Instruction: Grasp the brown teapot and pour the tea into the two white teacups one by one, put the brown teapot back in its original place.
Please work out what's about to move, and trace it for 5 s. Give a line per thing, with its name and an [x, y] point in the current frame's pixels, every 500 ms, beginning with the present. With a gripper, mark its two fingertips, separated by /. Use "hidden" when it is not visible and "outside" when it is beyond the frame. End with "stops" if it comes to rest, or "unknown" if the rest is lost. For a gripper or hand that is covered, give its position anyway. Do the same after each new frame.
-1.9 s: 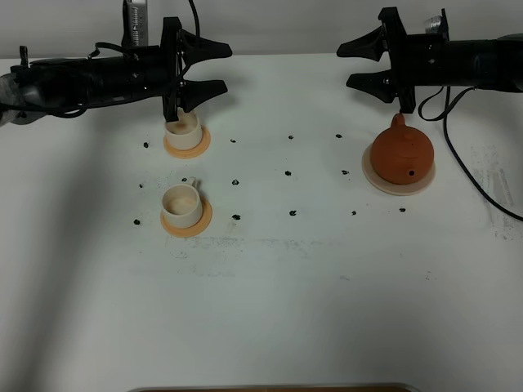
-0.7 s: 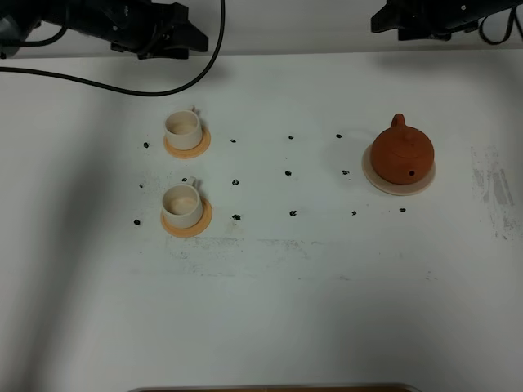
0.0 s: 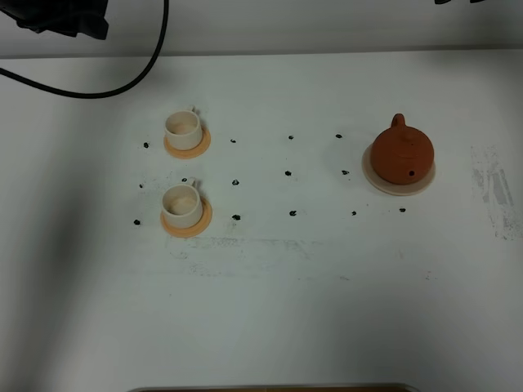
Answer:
left gripper: [106, 32]/[77, 33] [54, 56]/[22, 69] outside outside outside outside outside outside outside outside outside
right gripper: [436, 2]/[472, 2] [439, 20]/[475, 22] [402, 51]/[441, 46] [397, 76]/[436, 69] [392, 91]/[430, 85] [387, 102]/[424, 96] [376, 97]/[416, 88] [397, 108]/[430, 99] [392, 110]/[426, 105] [386, 113]/[420, 110] [383, 128]/[416, 124]

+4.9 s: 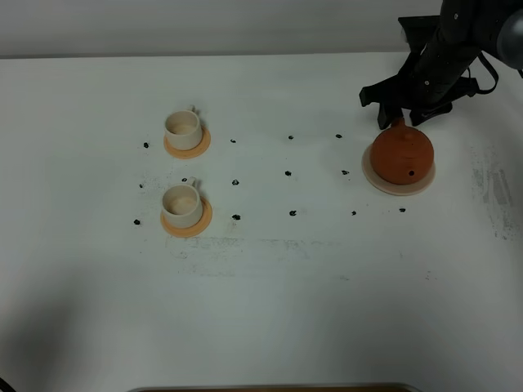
brown teapot: [402, 153] [403, 152] [404, 152] [405, 150] [408, 149] stops
round beige saucer: [398, 167] [399, 167] [400, 166] [401, 164] [403, 163] [404, 162] stops
right gripper: [382, 128]/[414, 125] [389, 126]/[422, 121] [397, 124]/[430, 117] [406, 123]/[439, 113] [414, 122]/[446, 112] [422, 122]/[454, 111] [431, 116]/[463, 104] [418, 54]/[456, 50] [421, 4]/[460, 4] [493, 35]/[520, 38] [470, 66]/[502, 69]

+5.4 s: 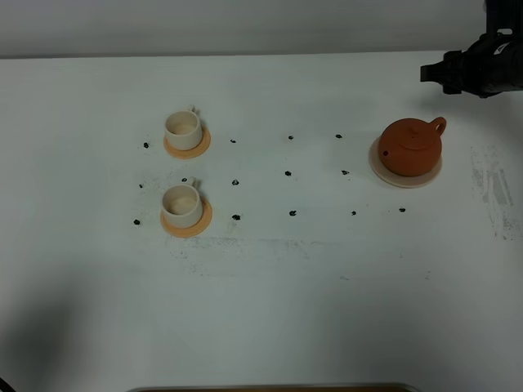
right gripper: [447, 93]/[482, 97] [441, 114]/[476, 115] [443, 122]/[477, 122] [450, 127]/[484, 123] [453, 131]/[486, 127] [455, 131]/[489, 127] [485, 99]/[520, 96] [490, 116]/[521, 114] [486, 133]/[521, 132] [475, 142]/[501, 142] [465, 151]/[485, 150]

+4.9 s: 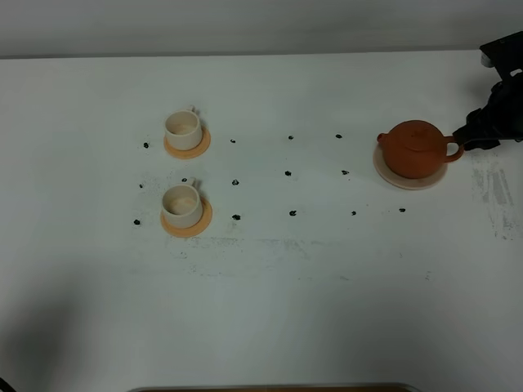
right gripper: [466, 149]/[485, 149] [461, 155]/[483, 153] [457, 160]/[480, 157] [461, 121]/[487, 113] [491, 17]/[517, 25] [471, 88]/[510, 88] [486, 119]/[517, 118] [495, 149]/[519, 148] [476, 175]/[502, 172] [462, 177]/[489, 173] [453, 175]/[480, 170]

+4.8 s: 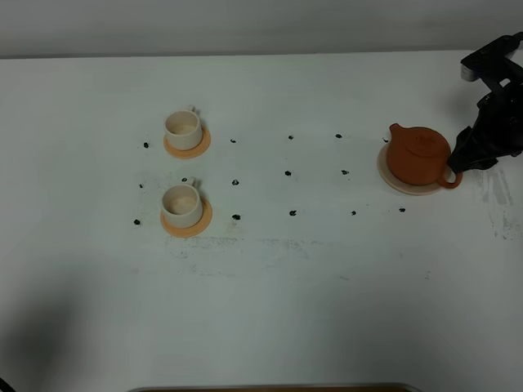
right gripper: [455, 173]/[482, 169] [450, 177]/[476, 172] [448, 178]/[475, 174] [448, 181]/[475, 177] [450, 181]/[477, 177] [450, 179]/[477, 176] [449, 179]/[475, 176] [447, 177]/[474, 173] [446, 179]/[474, 173] [445, 183]/[471, 176] [448, 180]/[463, 177]

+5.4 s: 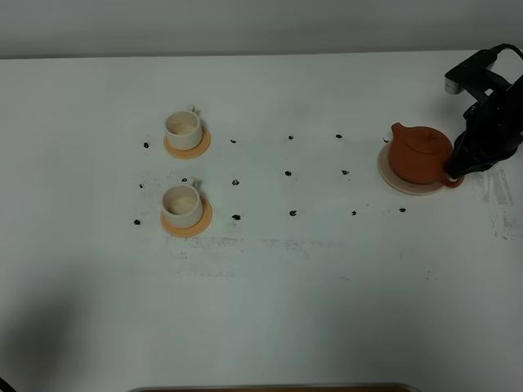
brown teapot: [424, 155] [420, 140] [405, 95] [388, 94] [382, 85] [358, 95] [326, 117] [297, 137] [277, 153] [261, 167] [246, 181]
right gripper: [450, 177]/[456, 177] [447, 163]/[453, 164] [432, 125]/[439, 129] [411, 124]/[418, 128] [399, 116]/[405, 120] [376, 128]/[383, 131] [348, 150]/[354, 153] [322, 169]/[328, 172] [304, 183]/[310, 185] [291, 195]/[298, 196] [278, 206]/[285, 206]

